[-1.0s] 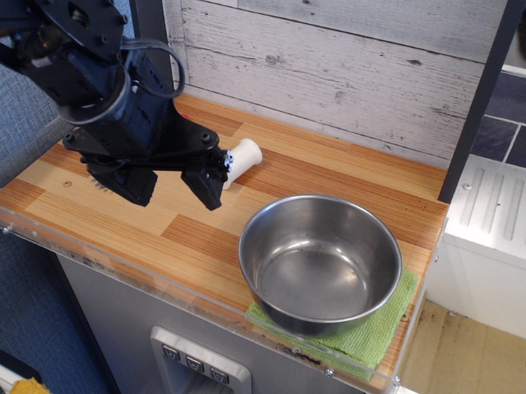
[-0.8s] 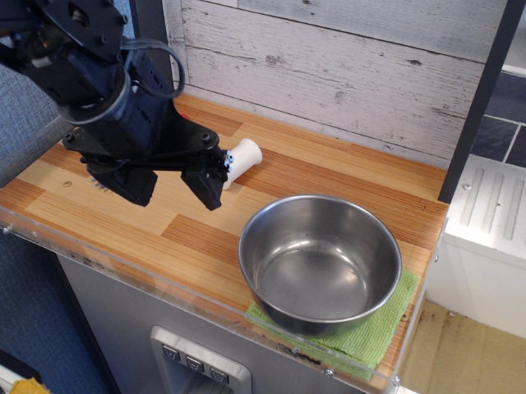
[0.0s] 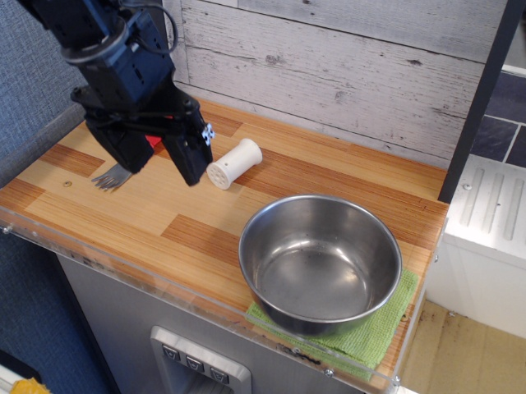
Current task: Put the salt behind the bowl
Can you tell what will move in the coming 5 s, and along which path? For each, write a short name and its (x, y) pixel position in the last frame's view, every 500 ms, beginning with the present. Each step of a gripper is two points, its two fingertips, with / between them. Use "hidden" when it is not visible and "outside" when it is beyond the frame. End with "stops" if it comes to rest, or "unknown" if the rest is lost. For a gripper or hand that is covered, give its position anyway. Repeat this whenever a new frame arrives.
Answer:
white salt shaker: (235, 163) (235, 163) (235, 163) (235, 163) (235, 163) (230, 162) (227, 160) (297, 137) (371, 156) (377, 179) (381, 185)
black robot gripper: (136, 172)/(192, 185) (156, 132)/(200, 159) (184, 120)/(224, 151) (192, 139)/(232, 167) (201, 159)/(242, 184) (205, 172)/(231, 189) (201, 169)/(230, 186) (270, 146)/(301, 164) (343, 166)/(375, 185) (350, 188)/(380, 208) (348, 198)/(384, 219)

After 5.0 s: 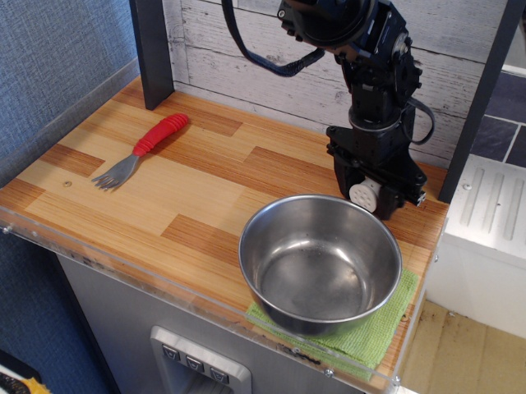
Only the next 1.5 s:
black robot gripper: (348, 198)/(384, 219) (342, 192)/(384, 218) (348, 159)/(398, 184) (345, 130)/(398, 153)

